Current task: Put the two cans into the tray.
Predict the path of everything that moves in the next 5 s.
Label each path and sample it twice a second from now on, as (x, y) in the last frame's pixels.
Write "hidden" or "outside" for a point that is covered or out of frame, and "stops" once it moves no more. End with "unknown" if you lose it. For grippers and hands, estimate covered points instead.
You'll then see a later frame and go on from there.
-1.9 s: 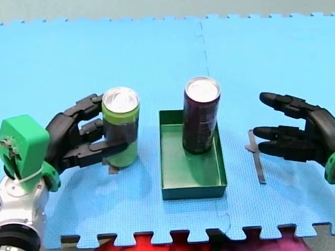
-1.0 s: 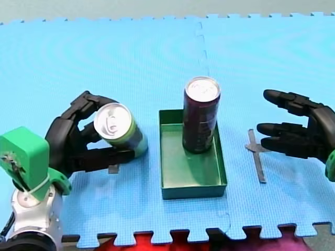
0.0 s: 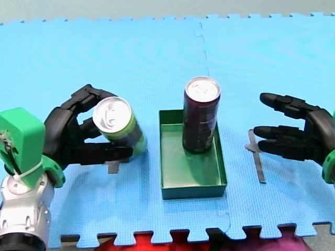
green drink can: (119, 127) (122, 132) (123, 129) (129, 88) (135, 73) (141, 80) (143, 82) (152, 85) (168, 96) (176, 106) (174, 115)
robot's left hand: (131, 123) (133, 128) (133, 125) (141, 93) (150, 74) (155, 79) (155, 79) (167, 84) (186, 97) (191, 106) (189, 115)
robot's right hand: (254, 135) (252, 136) (250, 139) (249, 141) (246, 143) stops

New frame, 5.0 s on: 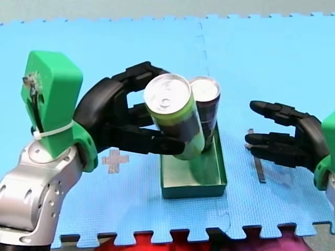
green drink can: (174, 116) (172, 121) (170, 124) (171, 127) (175, 131) (175, 135) (176, 137) (178, 138) (183, 144) (183, 147) (183, 150)
robot's left hand: (188, 116) (185, 121) (182, 124) (184, 127) (188, 130) (187, 134) (185, 134) (189, 136) (196, 141) (195, 145) (192, 151)

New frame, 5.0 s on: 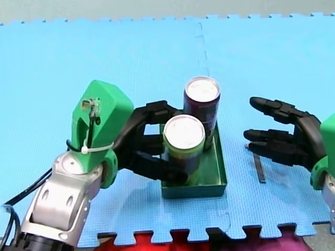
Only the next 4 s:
green drink can: (183, 150) (183, 152) (181, 154) (175, 153) (178, 154) stops
robot's left hand: (192, 151) (191, 154) (189, 156) (181, 154) (167, 154) (158, 152) (126, 140) (103, 142) (96, 146)
robot's right hand: (245, 138) (245, 138) (245, 137) (246, 137) (247, 135) (247, 134) (246, 135) (248, 136) (250, 133)

